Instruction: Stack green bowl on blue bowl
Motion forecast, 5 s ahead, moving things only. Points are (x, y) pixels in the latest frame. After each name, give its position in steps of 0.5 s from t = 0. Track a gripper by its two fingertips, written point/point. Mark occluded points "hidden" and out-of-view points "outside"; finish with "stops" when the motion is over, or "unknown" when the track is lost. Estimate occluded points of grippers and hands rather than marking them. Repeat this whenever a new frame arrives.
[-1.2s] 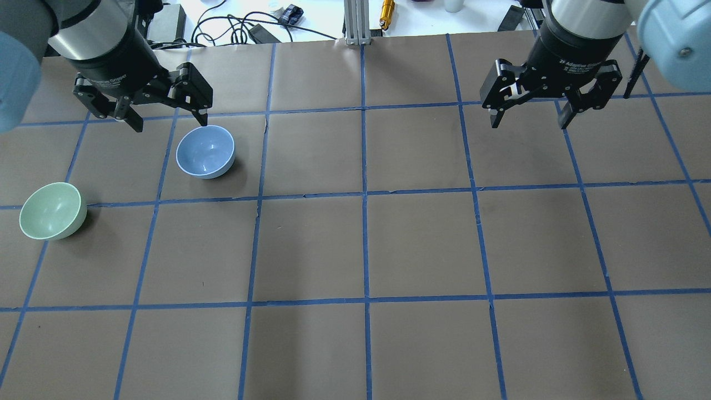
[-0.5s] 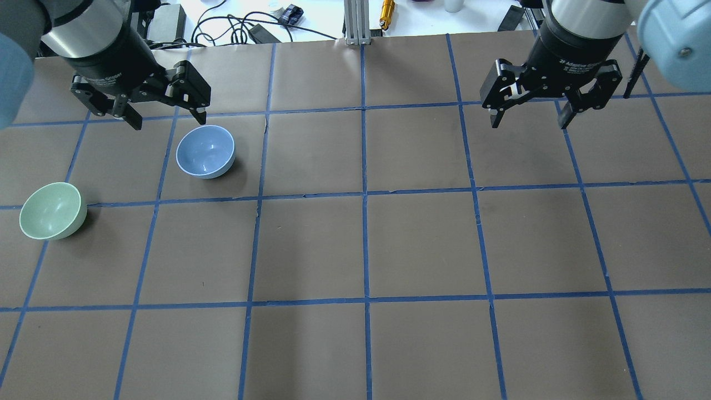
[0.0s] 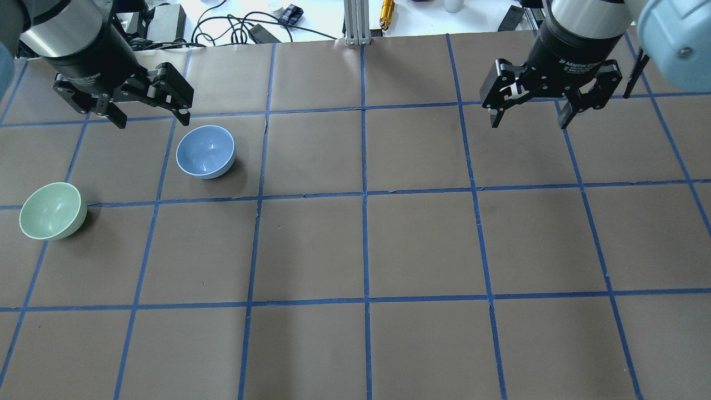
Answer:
green bowl: (53, 211) (53, 211) (53, 211) (53, 211) (53, 211) (53, 211) (53, 211) (56, 205) (94, 179) (147, 139) (182, 128)
robot's left gripper: (123, 125)/(180, 122) (74, 140)/(127, 135) (4, 173)/(51, 168) outside/(23, 192) outside/(28, 200) (7, 205)/(40, 206) (27, 209)/(41, 210) (38, 206)/(40, 206) (67, 182)/(68, 182) (122, 137)/(124, 137) (165, 128)/(166, 128)

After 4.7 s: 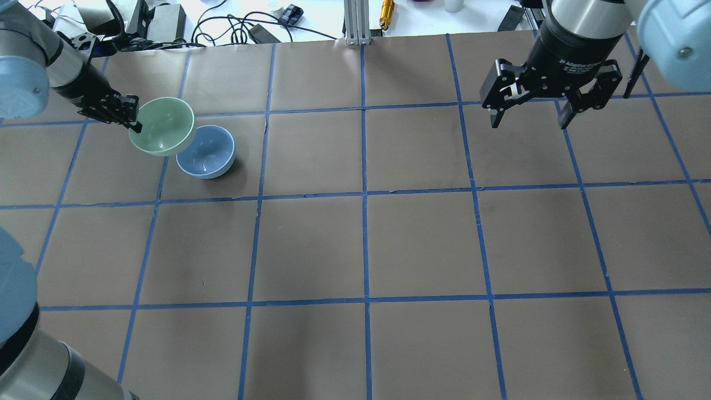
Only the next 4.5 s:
green bowl: (162, 127) (192, 129) (198, 137) (201, 145) stops
robot's left gripper: (139, 130)/(140, 130) (169, 131)/(171, 131) (175, 140)/(176, 140) (173, 145)/(177, 144) (156, 138)/(184, 136) (157, 125)/(192, 121) (164, 116)/(213, 111) stops

